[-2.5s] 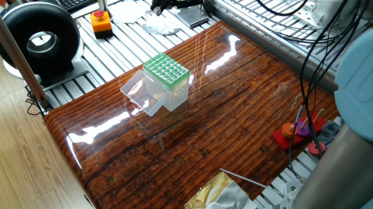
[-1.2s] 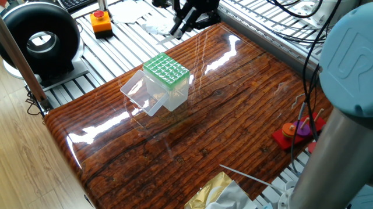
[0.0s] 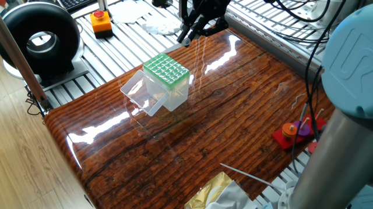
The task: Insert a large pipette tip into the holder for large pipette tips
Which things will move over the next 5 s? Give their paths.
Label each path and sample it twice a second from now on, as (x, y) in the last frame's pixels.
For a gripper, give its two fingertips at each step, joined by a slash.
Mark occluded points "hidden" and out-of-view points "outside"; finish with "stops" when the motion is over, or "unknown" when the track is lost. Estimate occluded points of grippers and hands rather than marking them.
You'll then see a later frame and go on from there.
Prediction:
large translucent pipette tip: (176, 47) (181, 50) (186, 53) (191, 56) (193, 56) (192, 54) (190, 51) (188, 48) (189, 51) (192, 58) (197, 60)
gripper: (184, 43)/(184, 43) (188, 46)/(188, 46) (195, 49)/(196, 49) (200, 50)/(200, 51) (203, 50)/(203, 51) (203, 49)/(203, 50) (200, 47)/(201, 48) (200, 43)/(200, 44) (201, 40)/(201, 40) (202, 54)/(202, 55) (205, 55)/(206, 56)

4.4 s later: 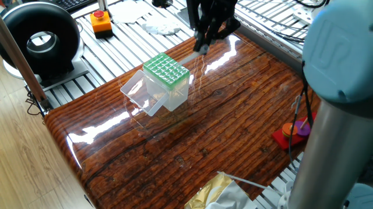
large translucent pipette tip: (191, 57) (196, 61) (198, 55) (209, 54) (211, 50) (208, 43) (205, 36) (208, 31) (217, 25) (226, 19) (227, 19)
gripper: (202, 51)/(202, 51) (205, 57)/(206, 57) (210, 51)/(211, 51) (219, 51)/(219, 51) (225, 49)/(225, 49) (221, 46)/(221, 45) (217, 33)/(217, 33) (219, 23)/(219, 23) (230, 12)/(230, 12) (239, 2)/(239, 2) (241, 3)/(240, 2)

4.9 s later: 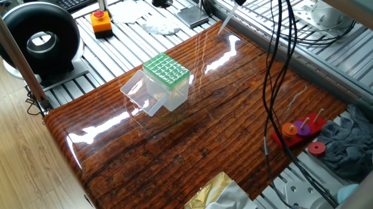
large translucent pipette tip: (228, 18) (223, 24) (220, 26) (218, 26) (215, 25) (211, 21) (207, 19) (202, 19) (197, 19) (194, 19) (188, 21)
gripper: (241, 1)/(241, 1) (236, 8)/(236, 7) (234, 8)/(233, 8) (232, 5)/(232, 5) (227, 6)/(227, 5) outside outside outside outside outside outside

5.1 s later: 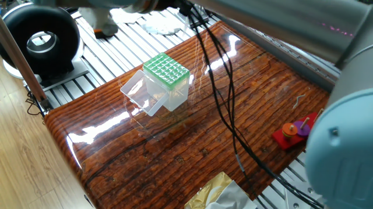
gripper: outside (190, 2)/(190, 2) (185, 9)/(185, 9) (182, 14)/(182, 14) (180, 19)/(180, 19) (180, 25)/(180, 24) (180, 28)/(179, 28) (180, 30)/(179, 30) (180, 34)/(179, 33) (177, 39)/(177, 39) (176, 39)/(176, 39)

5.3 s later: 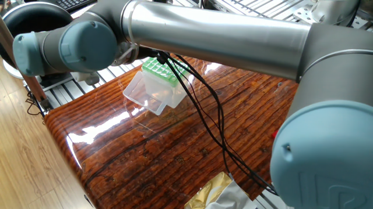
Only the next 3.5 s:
gripper: (176, 41)/(175, 40) (177, 51)/(168, 39) (175, 44)/(165, 32) (164, 50)/(158, 39) (147, 46)/(144, 35) (121, 43)/(121, 36) (111, 33)/(111, 33) (122, 34)/(122, 34)

